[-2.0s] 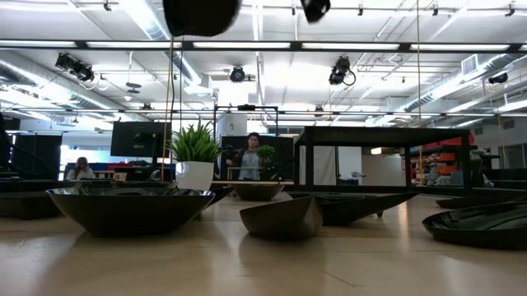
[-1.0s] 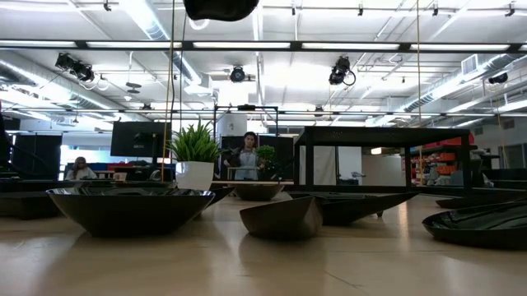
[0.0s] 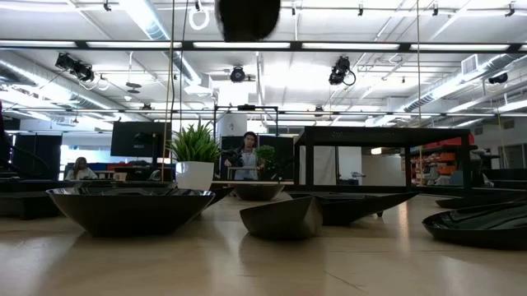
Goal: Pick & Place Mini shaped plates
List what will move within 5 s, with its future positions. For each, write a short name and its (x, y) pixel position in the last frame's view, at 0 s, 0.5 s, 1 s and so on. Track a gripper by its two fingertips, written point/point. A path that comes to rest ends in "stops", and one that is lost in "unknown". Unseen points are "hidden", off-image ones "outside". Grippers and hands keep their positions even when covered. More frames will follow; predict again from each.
black curved mini plate: (248, 13) (360, 89) (396, 118) (398, 123) (400, 128) (399, 133) stops
robot's left gripper: outside outside (225, 44)/(223, 38) (227, 42)/(226, 35) (228, 41)/(226, 34) (228, 41)/(226, 34) (228, 41)/(226, 33) (228, 41)/(226, 34) (226, 44)/(224, 37) stops
robot's right gripper: (266, 3)/(265, 3) (376, 90)/(375, 90) (409, 121)/(408, 121) (406, 126)/(405, 125) (408, 128)/(405, 127) (411, 129)/(404, 124) (409, 118)/(402, 110) (393, 77)/(390, 81) (489, 99)/(480, 110) outside outside

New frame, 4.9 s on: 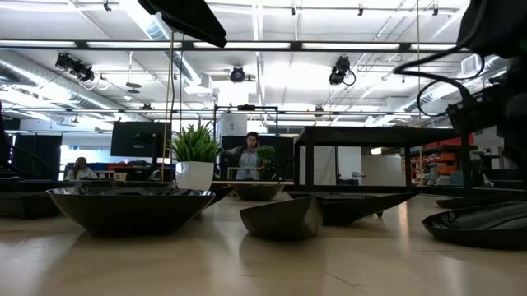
black teardrop mini plate: (476, 203) (468, 202) (461, 200) (458, 200) (458, 200) (456, 200) (450, 198) (445, 199) (425, 185) (391, 148) (352, 106)
robot's right gripper: outside (482, 202)/(497, 198) (427, 188)/(441, 190) (508, 181)/(505, 188) (491, 185)/(477, 186) (509, 211)/(495, 201) (474, 217)/(476, 212) (460, 213)/(457, 207) (447, 197)/(446, 197) (397, 149)/(402, 152) (336, 73)/(354, 82)

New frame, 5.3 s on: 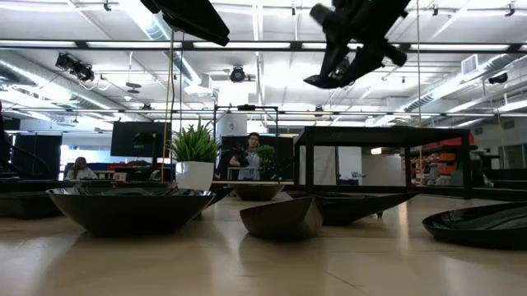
black teardrop mini plate: (329, 81) (325, 105) (323, 121) (324, 126) (324, 128) (324, 128) hidden hidden hidden hidden hidden
robot's right gripper: (321, 80)/(339, 87) (316, 100)/(334, 107) (313, 123)/(330, 128) (315, 124)/(332, 129) (315, 124)/(332, 129) (315, 124)/(333, 129) (314, 123)/(333, 128) (317, 120)/(323, 122) (318, 125)/(319, 125) (325, 127)/(326, 127) (325, 119)/(325, 119)

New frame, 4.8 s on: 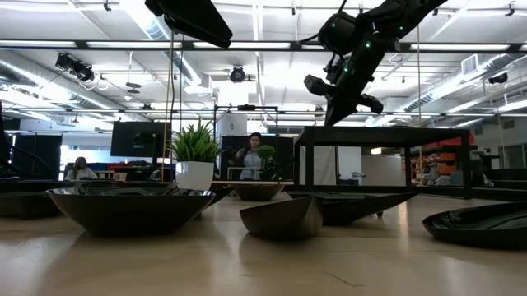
robot's left gripper: (229, 46)/(230, 38) (229, 45)/(230, 38) (229, 45)/(230, 38) (229, 45)/(230, 38) (229, 45)/(230, 38) (229, 45)/(230, 38) (229, 45)/(230, 38) (198, 62)/(195, 56) (163, 107)/(156, 106) (184, 111)/(183, 110) (190, 111)/(192, 109)
robot's right gripper: (325, 126)/(325, 126) (332, 125)/(333, 125) (332, 125)/(332, 125) (328, 130)/(329, 130) (324, 124)/(324, 124) (320, 128)/(320, 128) (314, 110)/(315, 110) (299, 59)/(299, 60) (313, 69)/(313, 70) (261, 154)/(258, 150) (273, 179)/(267, 172)

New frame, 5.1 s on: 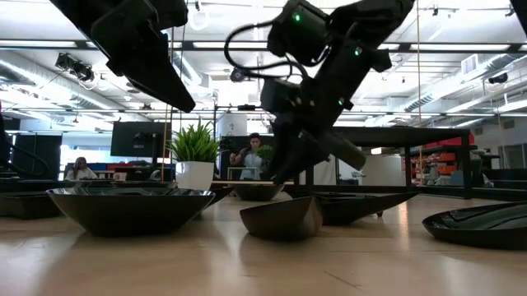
black round mini bowl: (257, 192) (256, 192) (256, 190) (250, 153) (285, 67) (351, 36) (394, 90) (397, 109) (397, 119) (397, 123) (396, 127)
robot's right gripper: (277, 184)/(270, 177) (275, 198)/(267, 189) (267, 187)/(267, 186) (264, 167)/(264, 167) (280, 6)/(280, 5) (355, 28)/(355, 28) (396, 87)/(396, 86) (398, 105)/(398, 105) (401, 117)/(400, 117) stops

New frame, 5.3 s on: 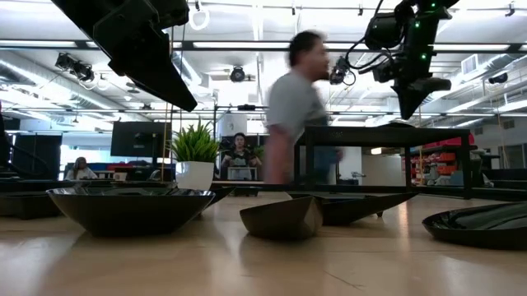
small black mini dish: (352, 204) (352, 204) (352, 204) (352, 204) (352, 204) (352, 204) (352, 204) (349, 204) (345, 183) (347, 130) (348, 77)
robot's right gripper: (407, 119)/(405, 118) (389, 118)/(389, 118) (389, 119)/(389, 119) (389, 123)/(389, 123) (373, 104)/(373, 104) (328, 53)/(327, 53) (386, 173)/(366, 168) (370, 214)/(362, 208) (367, 187)/(366, 186) (350, 18)/(350, 18) (359, 78)/(359, 78)

